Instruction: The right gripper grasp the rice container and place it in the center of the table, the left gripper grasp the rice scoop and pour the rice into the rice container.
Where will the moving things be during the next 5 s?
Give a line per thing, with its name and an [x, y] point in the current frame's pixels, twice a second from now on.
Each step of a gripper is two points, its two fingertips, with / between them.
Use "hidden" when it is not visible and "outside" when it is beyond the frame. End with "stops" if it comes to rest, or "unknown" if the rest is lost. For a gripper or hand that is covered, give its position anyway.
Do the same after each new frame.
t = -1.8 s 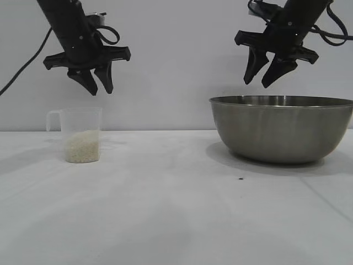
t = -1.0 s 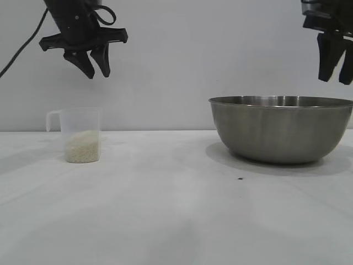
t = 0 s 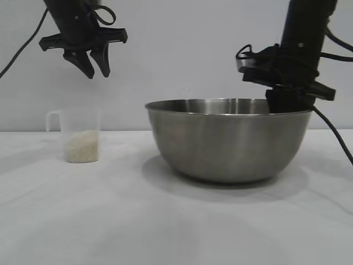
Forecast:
stainless steel bowl: [228, 140] [211, 142] stops
left gripper: [91, 78]/[106, 77] [91, 79]/[106, 77] [90, 79]/[106, 77] [90, 79]/[106, 78] [90, 79]/[105, 78] [88, 80]/[104, 79] [88, 81]/[103, 79] [85, 79]/[101, 78] [80, 76]/[96, 76] [70, 59]/[87, 59] [29, 66]/[50, 66]
right gripper: [279, 130]/[287, 132] [255, 116]/[270, 119] [239, 74]/[263, 80] [301, 45]/[318, 51] outside outside outside outside outside outside outside

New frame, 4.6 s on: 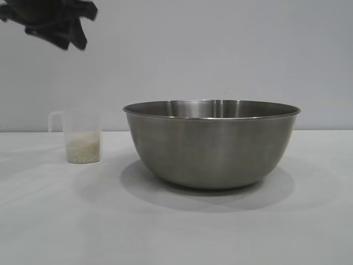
clear plastic measuring cup: [79, 135] [79, 135] [79, 135] [79, 135] [81, 136] [92, 127] [126, 104] [160, 80] [179, 66] [186, 48] [191, 36]
left gripper: [65, 49]/[83, 49] [20, 70]/[41, 71] [23, 106]/[37, 105] [41, 137]/[49, 133] [61, 131]/[73, 129] [84, 112]/[95, 110] [128, 82]/[137, 80] [171, 52]/[179, 49] [199, 41]/[207, 36] [211, 26]/[218, 19] [221, 15]/[228, 8]

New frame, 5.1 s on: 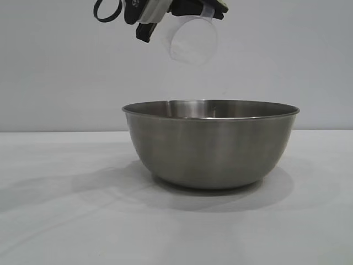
clear plastic measuring cup: [190, 37] [167, 30] [121, 36] [89, 84] [85, 133] [90, 142] stops
left gripper: [221, 17]/[228, 9] [178, 12]/[185, 4] [113, 17]/[122, 12] [75, 67]/[85, 64] [67, 119]/[76, 118] [46, 128]/[59, 139] [11, 123]/[15, 137] outside outside outside outside

